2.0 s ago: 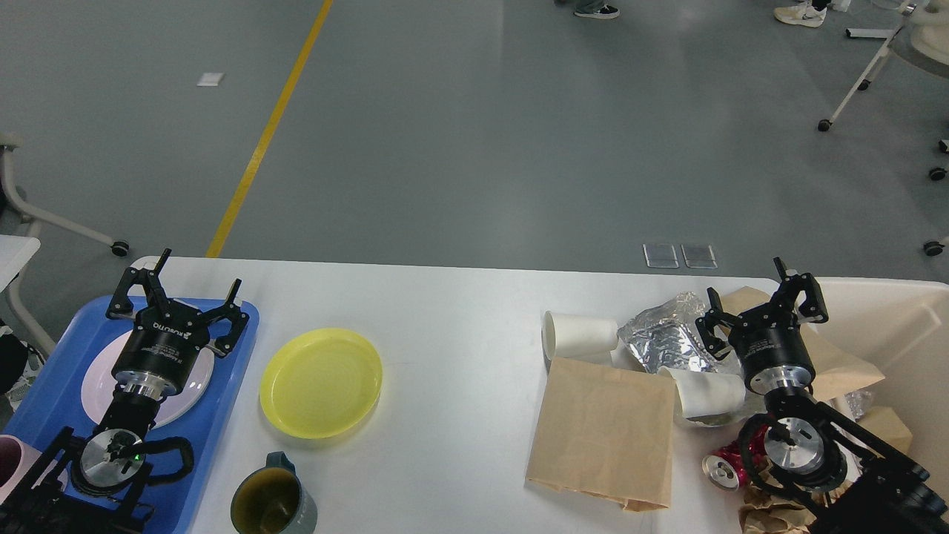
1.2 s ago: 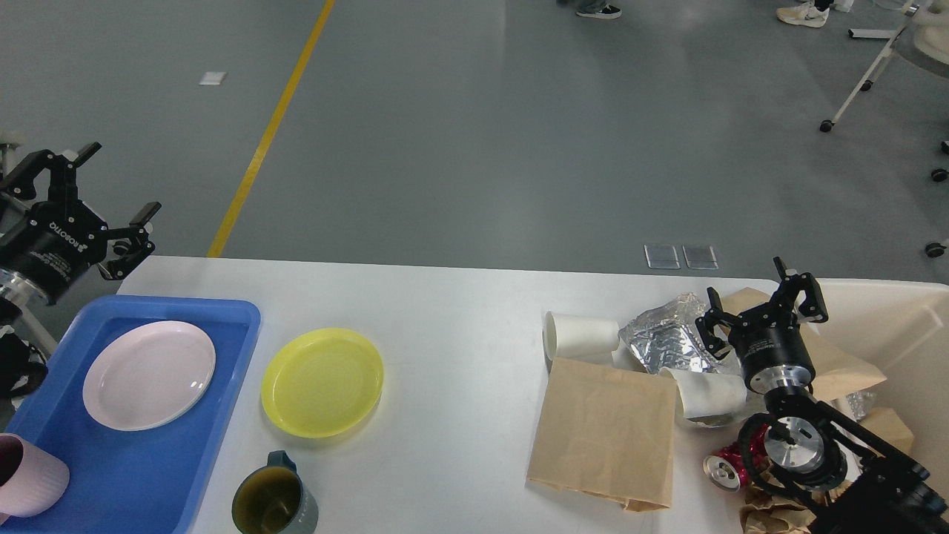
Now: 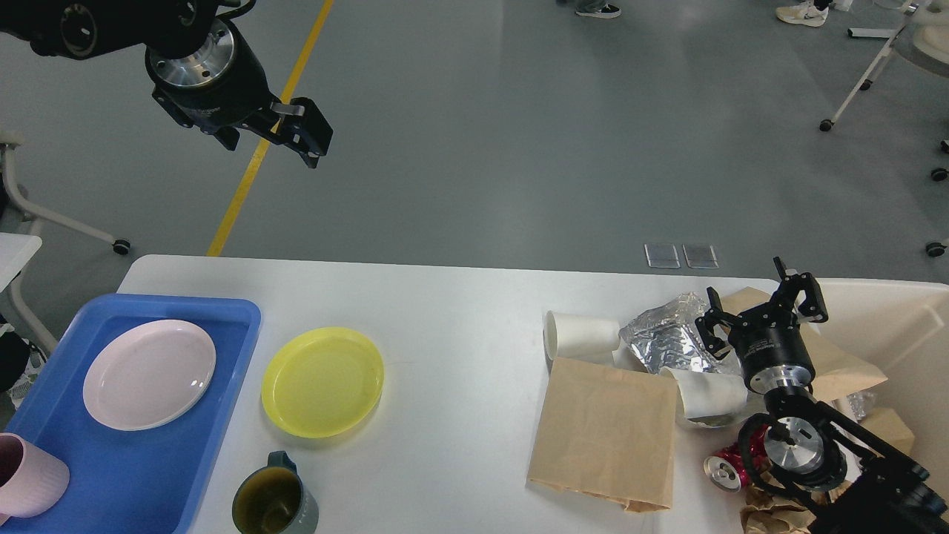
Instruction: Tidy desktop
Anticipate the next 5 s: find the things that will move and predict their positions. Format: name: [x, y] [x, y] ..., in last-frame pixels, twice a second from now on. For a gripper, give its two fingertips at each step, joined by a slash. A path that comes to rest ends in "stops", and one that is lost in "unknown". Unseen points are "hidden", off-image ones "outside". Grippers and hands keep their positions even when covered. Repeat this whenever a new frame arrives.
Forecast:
dark teal mug: [274, 498] [274, 498] [274, 498] [274, 498] [274, 498] [274, 498] [274, 498] [273, 496] [253, 430] [199, 332] [151, 355]
robot's left gripper: [312, 156]/[238, 138] [368, 249]/[280, 260] [312, 287]/[223, 312] [220, 411]/[139, 436] [243, 493]/[169, 521] [264, 495]/[197, 522] [261, 516]/[235, 526] [250, 523]/[250, 523] [216, 483]/[216, 483] [185, 337]/[185, 337] [87, 380]/[87, 380]

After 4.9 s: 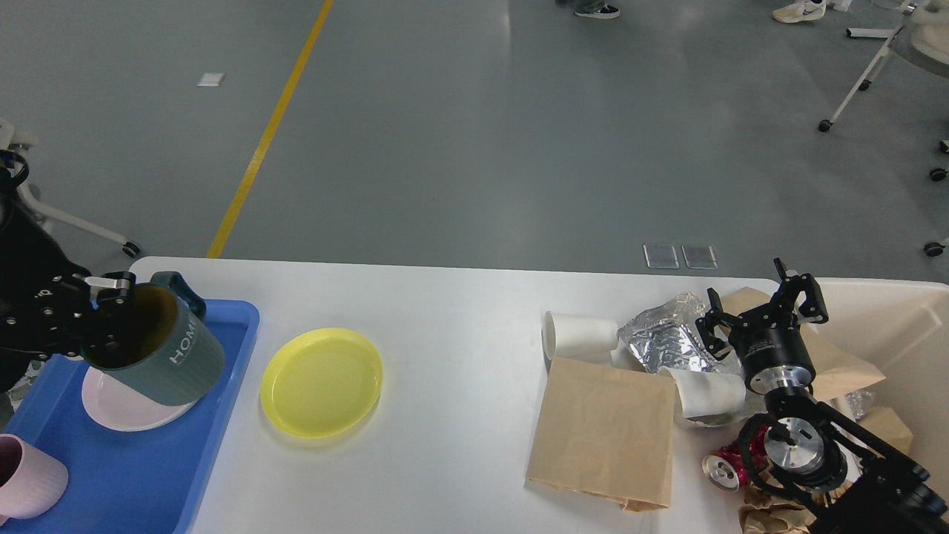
dark teal mug: [156, 341] [140, 390] [123, 438] [115, 470] stops
robot's left gripper: [123, 358]/[123, 358] [65, 440]/[64, 441] [72, 486]/[70, 487] [100, 476]/[53, 497] [117, 471]/[42, 502] [85, 430]/[2, 462] [218, 310]/[131, 325] [317, 297]/[225, 307] [316, 332]/[244, 356] [290, 398]/[241, 444] [293, 404]/[254, 447]

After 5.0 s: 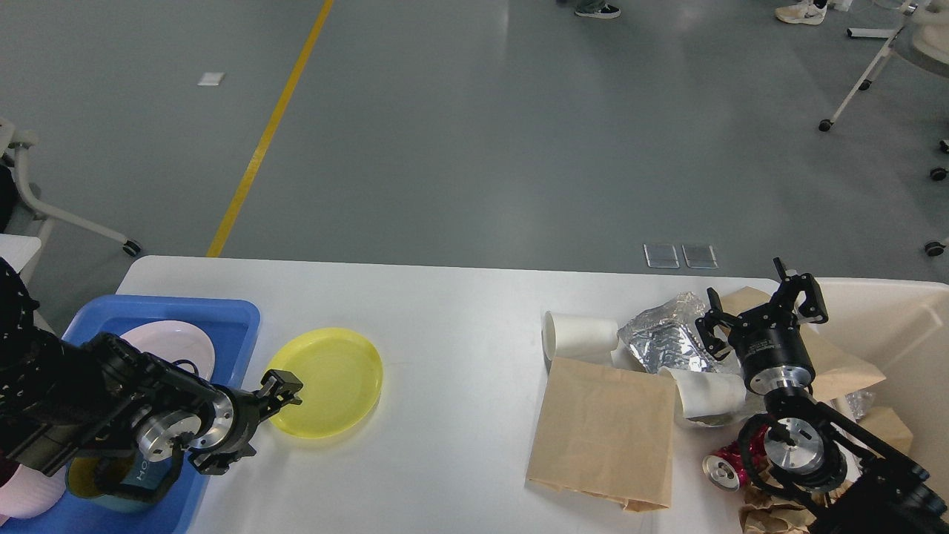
yellow plate: [322, 384] [322, 384] [323, 383] [324, 381] [319, 366] [284, 303] [199, 280] [117, 322] [120, 358] [143, 371] [143, 376]
robot's left gripper: [292, 402]/[252, 446] [282, 415]/[264, 436] [282, 421]/[275, 431] [284, 433]/[284, 433] [268, 406]/[268, 406] [238, 297]/[238, 297] [109, 326]/[109, 326] [36, 380]/[36, 380] [62, 403]/[62, 403] [95, 379]/[52, 422] [107, 324]/[62, 374]

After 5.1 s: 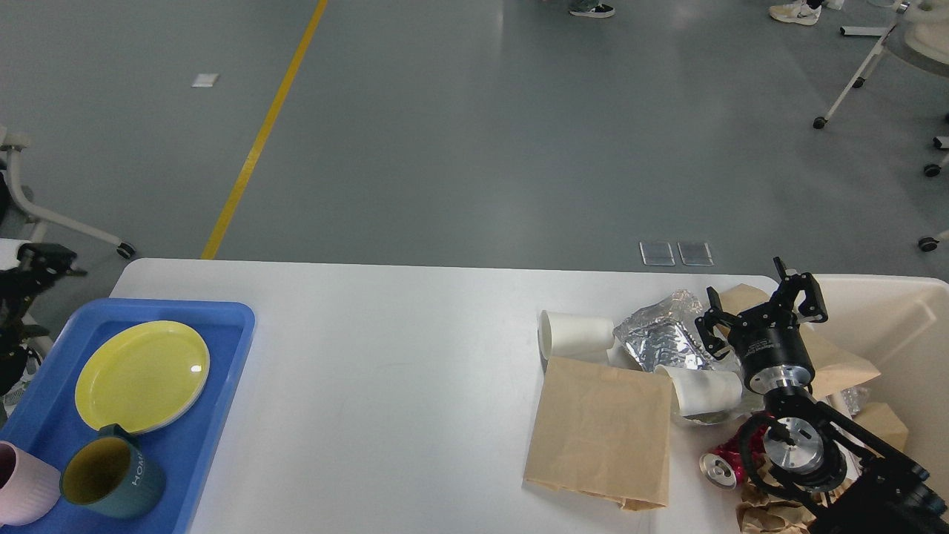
robot's left gripper: [73, 272]/[38, 327] [129, 161]/[166, 218] [148, 174]/[210, 211] [158, 222]/[223, 249] [180, 234]/[244, 259] [188, 231]/[252, 255] [162, 257]/[230, 275] [175, 258]/[241, 278] stops
robot's right gripper: [771, 256]/[711, 284] [771, 256]/[711, 284] [771, 255]/[711, 283] [771, 255]/[711, 283] [771, 255]/[711, 283] [771, 256]/[711, 283] [771, 255]/[711, 283] [771, 255]/[711, 283] [771, 255]/[712, 283] [809, 250]/[744, 273] [831, 274]/[764, 294]

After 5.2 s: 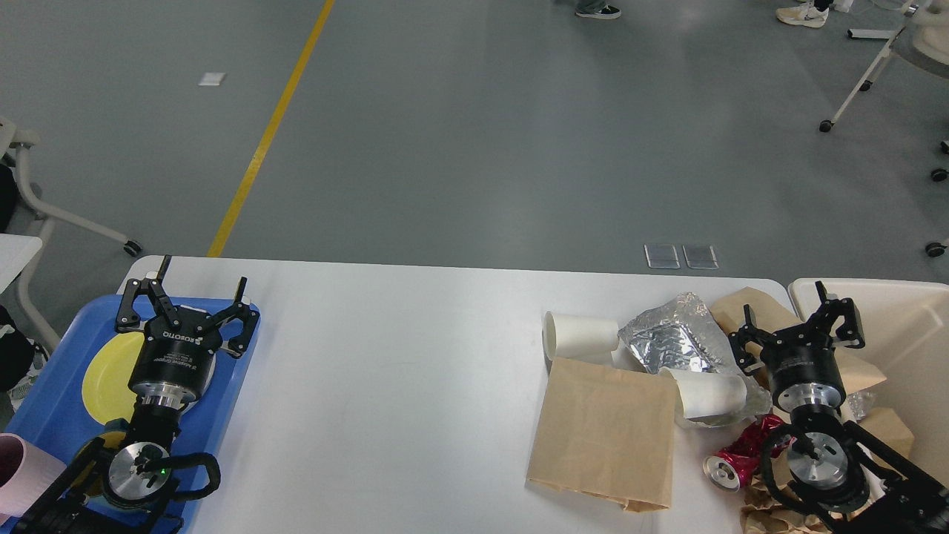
robot's right gripper: [814, 279]/[749, 301] [750, 267]/[691, 295] [752, 233]/[693, 263] [741, 209]/[705, 261] [682, 218]/[705, 266] [683, 294]/[750, 316] [710, 314]/[802, 320] [657, 310]/[745, 325] [613, 402]/[683, 424] [616, 433]/[679, 454] [617, 465]/[625, 468]

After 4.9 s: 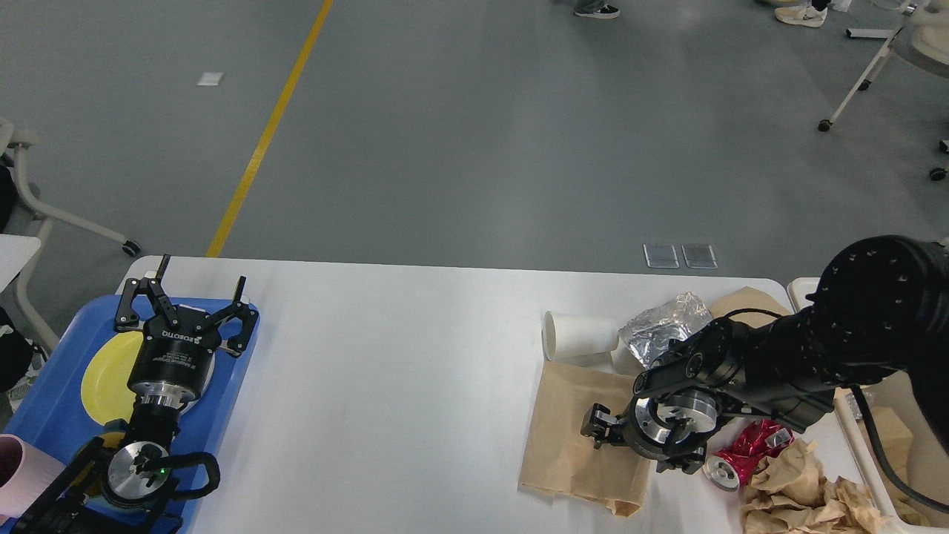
flat brown paper bag: [592, 438] [602, 464] [598, 466] [663, 376] [794, 307] [900, 334] [907, 400] [913, 446] [912, 461] [908, 467] [904, 473]
robot's right gripper: [615, 456]/[633, 463] [618, 482]/[618, 482] [615, 481]/[615, 481] [670, 406]/[670, 406] [792, 326]/[792, 326] outside outside [933, 461]/[933, 461] [902, 446]/outside [922, 425]/outside [941, 333]/outside

